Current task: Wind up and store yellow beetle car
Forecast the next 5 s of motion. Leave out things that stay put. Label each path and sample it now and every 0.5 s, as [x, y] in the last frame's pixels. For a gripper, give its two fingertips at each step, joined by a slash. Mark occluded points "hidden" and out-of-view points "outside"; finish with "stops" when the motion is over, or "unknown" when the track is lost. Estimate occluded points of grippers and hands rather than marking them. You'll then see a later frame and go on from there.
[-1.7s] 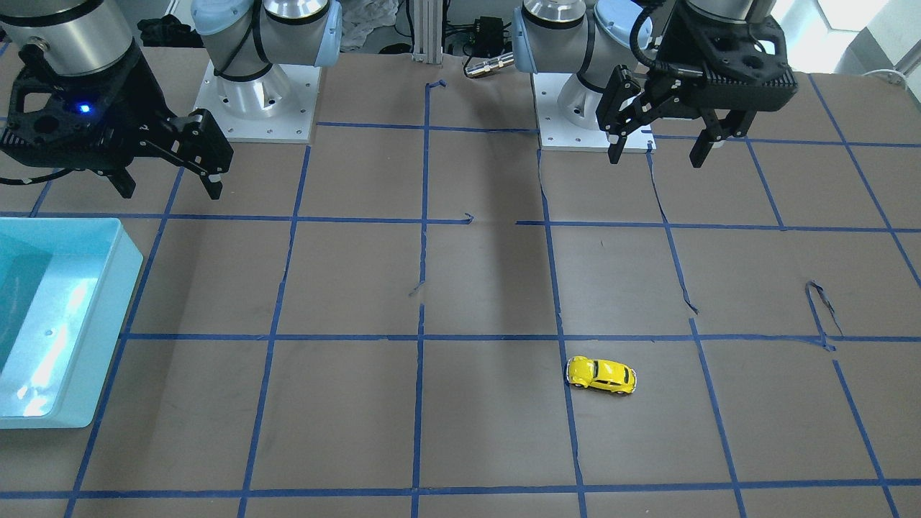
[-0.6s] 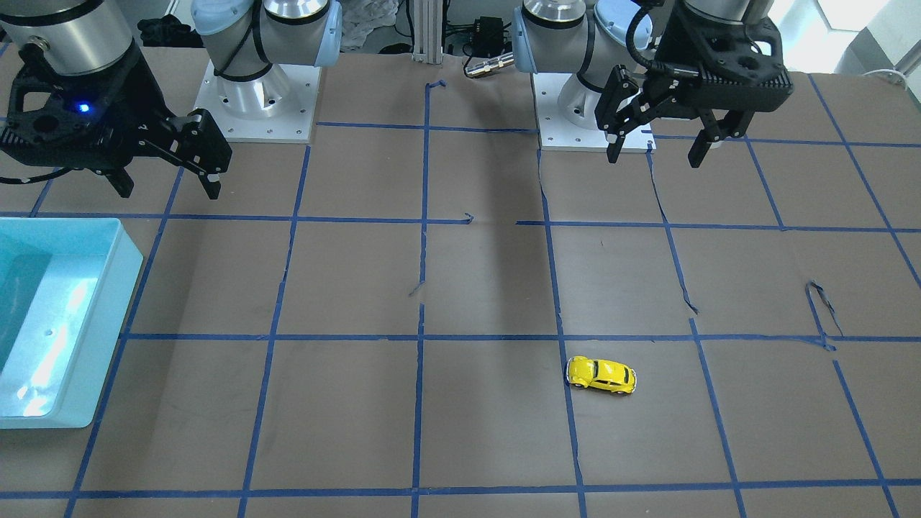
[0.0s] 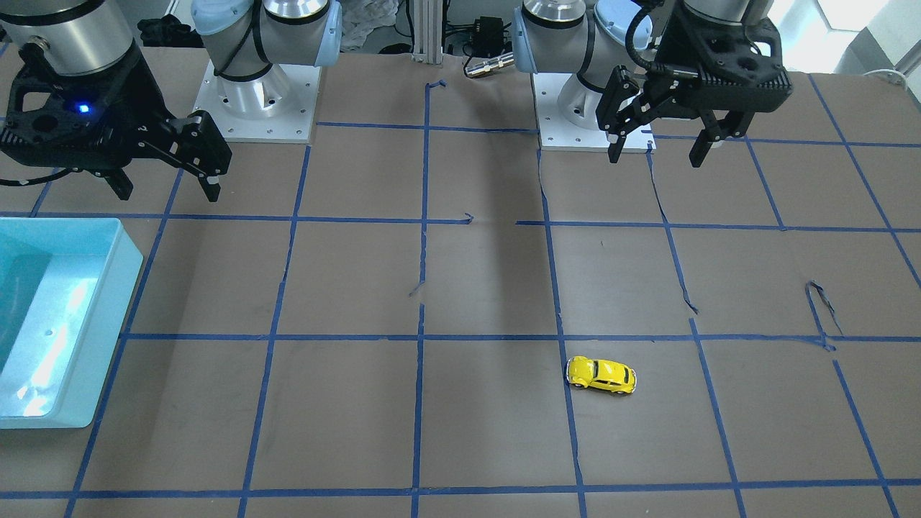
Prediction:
robot's left gripper: [689, 163]/[614, 160] [690, 164]/[615, 160] [692, 165]/[617, 160] [694, 167]/[619, 161] [696, 165]/[620, 160] [696, 165]/[620, 160] [695, 166]/[619, 161] [692, 175]/[617, 170] [687, 193]/[612, 188] [661, 263]/[594, 238] [646, 317]/[592, 277]

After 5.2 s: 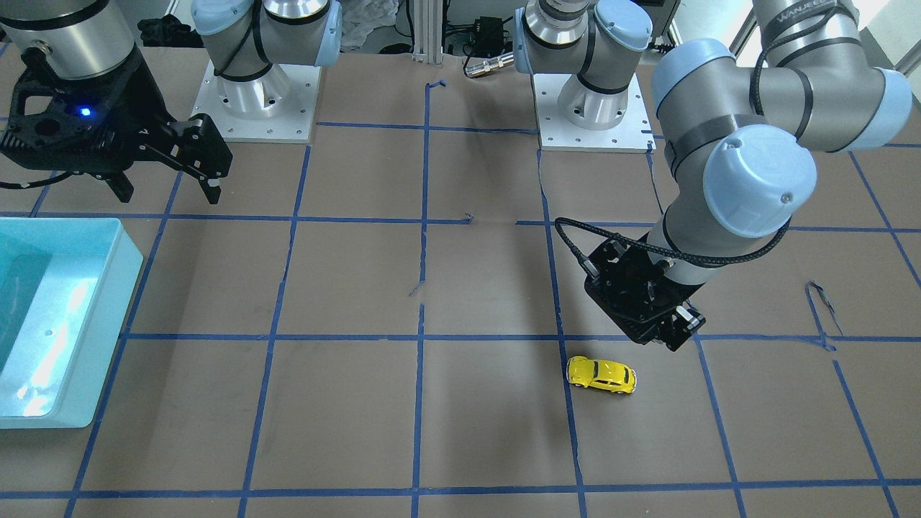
yellow beetle toy car: [602, 376] [602, 376] [602, 376] [602, 376] [602, 376] [603, 375] [606, 374] [628, 374] [651, 373] [675, 373] [588, 373]
robot's left gripper: [644, 335]/[597, 288] [622, 369]/[594, 317] [606, 399]/[599, 347] [599, 402]/[602, 352] [600, 391]/[602, 346] [603, 388]/[605, 349] [605, 385]/[606, 361] [619, 387]/[619, 363] [643, 387]/[640, 363] [675, 384]/[670, 361] [712, 384]/[705, 355]

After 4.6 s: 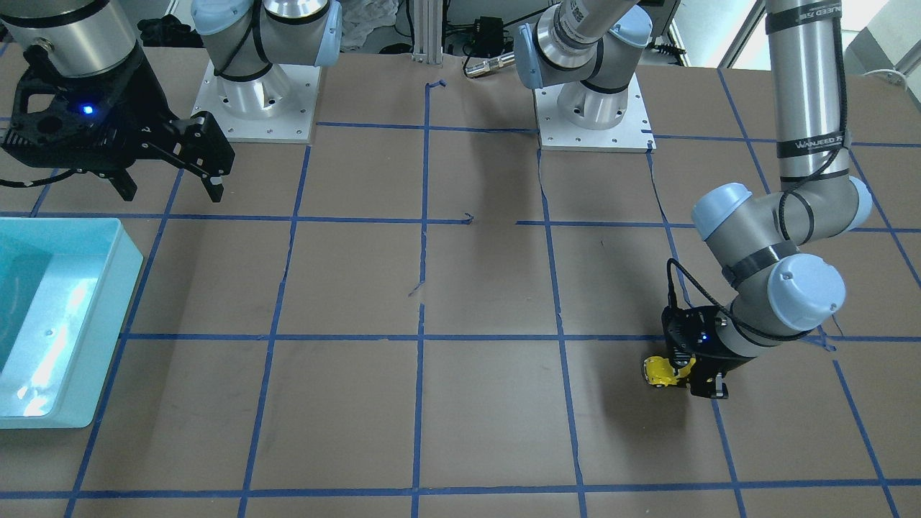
yellow beetle toy car: [678, 373] [576, 374] [473, 375] [371, 376] [259, 381] [150, 386] stops
robot's left gripper: [680, 384]/[675, 360] [715, 386]/[707, 353] [724, 392]/[711, 342] [709, 385]/[692, 333] [671, 363]/[645, 309] [653, 322]/[610, 272] [681, 242]/[618, 205] [706, 170]/[630, 154] [686, 186]/[611, 181] [671, 206]/[599, 202] [665, 198]/[592, 195]
robot's right gripper: [216, 195]/[136, 195] [217, 195]/[138, 194] [217, 195]/[138, 194] [217, 195]/[138, 194] [217, 195]/[138, 194] [217, 195]/[137, 194] [207, 197]/[127, 195] [222, 233]/[148, 231] [248, 263]/[183, 274] [221, 304]/[170, 347] [157, 347]/[123, 402]

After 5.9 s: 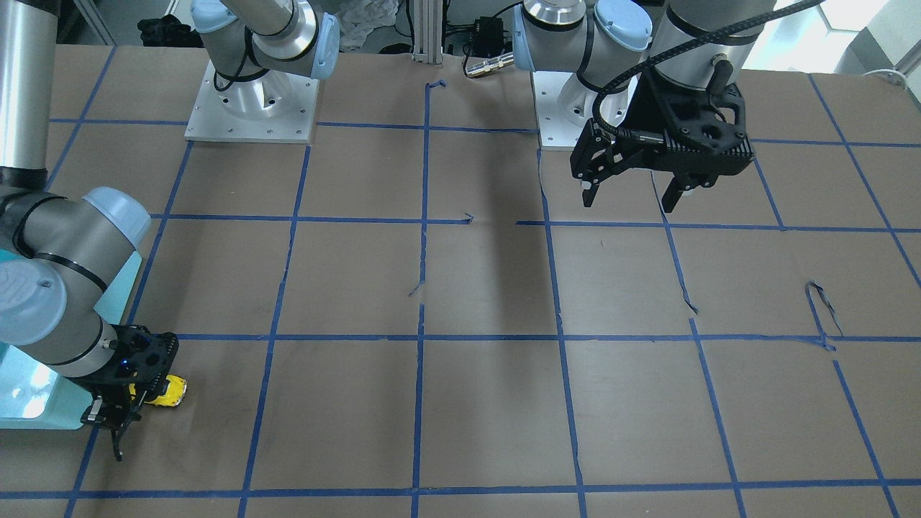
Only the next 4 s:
yellow beetle toy car: [150, 388] [139, 375] [126, 362] [99, 351] [72, 340] [46, 329] stops
robot's right gripper: [155, 370]/[135, 416] [153, 370]/[142, 396] [124, 342]/[112, 371] [34, 317]/[22, 345] [30, 311]/[20, 336] [34, 305]/[22, 337] outside [52, 187]/outside [189, 152]/[108, 178]

